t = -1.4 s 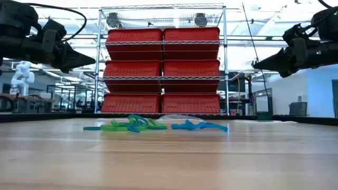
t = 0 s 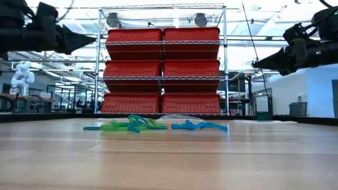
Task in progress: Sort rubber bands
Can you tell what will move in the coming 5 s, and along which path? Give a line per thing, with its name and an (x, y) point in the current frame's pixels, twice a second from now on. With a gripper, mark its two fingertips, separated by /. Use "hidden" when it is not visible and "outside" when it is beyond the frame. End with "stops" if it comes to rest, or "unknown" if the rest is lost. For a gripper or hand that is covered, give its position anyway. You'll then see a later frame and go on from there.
clear zip bag: (116, 120) (116, 120) (116, 120) (112, 120) (118, 118) (148, 94) (163, 81) (167, 75) (170, 63) (174, 52) (171, 44)
robot's left gripper: (98, 43)/(97, 42) (104, 93)/(104, 94) (113, 108)/(113, 111) (111, 121)/(110, 126) (118, 116)/(118, 116) (138, 70)/(138, 70) (145, 59)/(145, 59) (147, 56)/(147, 56) (147, 32)/(147, 31) (135, 30)/(135, 28) (139, 24)/(138, 22)
robot's right gripper: (252, 67)/(252, 67) (252, 50)/(252, 50) (253, 40)/(253, 40) (249, 49)/(249, 49) (247, 47)/(247, 47) (226, 36)/(225, 39) (176, 38)/(177, 44) (163, 52)/(164, 53) (169, 43)/(169, 43) (178, 26)/(178, 26) (175, 17)/(175, 17)

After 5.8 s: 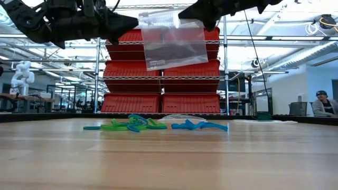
clear zip bag: (173, 39) (168, 41) (169, 42) (170, 43) (166, 56) (163, 70) (161, 76) (160, 78) (156, 75) (162, 78) (169, 81)
robot's left gripper: (139, 23)/(138, 21) (139, 25)/(138, 22) (139, 23)/(138, 19) (139, 21)/(139, 21) (139, 43)/(139, 43) (138, 45)/(138, 45) (138, 46)/(138, 46) (139, 45)/(139, 45) (138, 42)/(138, 42) (137, 44)/(137, 44) (151, 54)/(150, 48)
robot's right gripper: (177, 17)/(177, 17) (173, 18)/(173, 18) (173, 20)/(173, 20) (173, 20)/(173, 20) (172, 19)/(173, 24) (145, 35)/(146, 38) (140, 44)/(141, 46) (145, 48)/(145, 48) (165, 55)/(165, 55) (179, 62)/(179, 62) (175, 59)/(175, 59)

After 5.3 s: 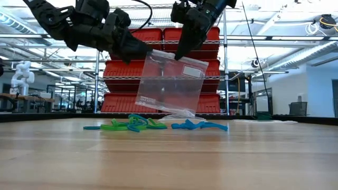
clear zip bag: (172, 83) (173, 83) (173, 83) (172, 82) (172, 82) (172, 82) (172, 82) (170, 82) (167, 81) stops
robot's left gripper: (153, 53)/(152, 50) (153, 52)/(153, 52) (153, 52)/(153, 52) (153, 52)/(153, 52) (153, 50)/(153, 50) (153, 51)/(153, 51) (154, 50)/(154, 50) (153, 52)/(153, 52) (149, 48)/(149, 48) stops
robot's right gripper: (175, 59)/(175, 59) (178, 60)/(178, 60) (185, 63)/(185, 64) (174, 50)/(173, 53) (168, 49)/(168, 50) (168, 48)/(169, 51) (169, 56)/(169, 58) (176, 61)/(176, 61) (192, 67)/(192, 67) (203, 63)/(202, 64) (174, 51)/(174, 51)

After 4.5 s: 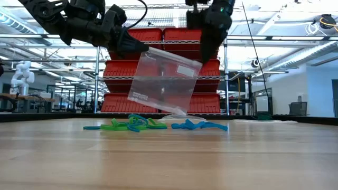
clear zip bag: (165, 81) (165, 81) (165, 81) (163, 82) (163, 83) (165, 83) (162, 83) (156, 84) (150, 83) (149, 78) (148, 75)
robot's right gripper: (203, 63)/(202, 64) (174, 51)/(174, 51) (168, 50)/(168, 50) (168, 50)/(168, 50) (168, 57)/(168, 57) (168, 54)/(168, 54) (165, 59)/(165, 59) (159, 66)/(159, 66) (157, 71)/(158, 74) (156, 64)/(157, 66) (146, 59)/(146, 59)

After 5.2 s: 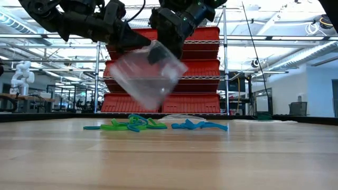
clear zip bag: (148, 74) (162, 72) (152, 78) (145, 80) (140, 81) (137, 81) (137, 81) (141, 82) (147, 79) (151, 75) (151, 75)
dark teal rubber band: (139, 123) (139, 123) (139, 123) (139, 123) (139, 123) (141, 123) (147, 122) (155, 77) (159, 44) (159, 41) (162, 46)
robot's left gripper: (150, 42)/(150, 42) (149, 47)/(149, 47) (145, 53)/(145, 53) (132, 48)/(132, 48) (130, 51)/(130, 51) (130, 51)/(130, 51) (130, 51)/(130, 51) (131, 51)/(131, 51) (134, 51)/(134, 51) (137, 44)/(137, 44) (137, 44)/(137, 44)
robot's right gripper: (147, 59)/(149, 63) (155, 49)/(157, 57) (173, 33)/(174, 40) (146, 80)/(150, 85) (138, 122)/(144, 121) (135, 132)/(140, 131) (143, 123)/(143, 123) (145, 57)/(145, 57) (157, 25)/(157, 25) (158, 27)/(158, 27) (159, 30)/(159, 30)

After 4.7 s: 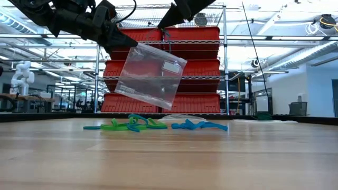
clear zip bag: (151, 75) (152, 74) (152, 72) (153, 72) (160, 78) (161, 70) (156, 74) (152, 78) (151, 80) stops
dark teal rubber band: (160, 42) (163, 50) (167, 54) (170, 61) (171, 68) (170, 61) (166, 65) hidden hidden hidden hidden
robot's left gripper: (137, 44)/(137, 44) (137, 43)/(137, 43) (138, 40)/(138, 40) (139, 40)/(139, 40) (145, 46)/(145, 46) (141, 42)/(141, 42) (136, 49)/(136, 49) (136, 52)/(136, 52) (136, 54)/(136, 54) stops
robot's right gripper: (158, 26)/(158, 26) (159, 34)/(159, 34) (157, 43)/(157, 43) (155, 44)/(155, 45) (164, 34)/(164, 37) (189, 51)/(186, 56) (161, 67)/(158, 74) (142, 103)/(142, 104) (141, 115)/(142, 115) (142, 116)/(142, 116) (140, 104)/(141, 105)

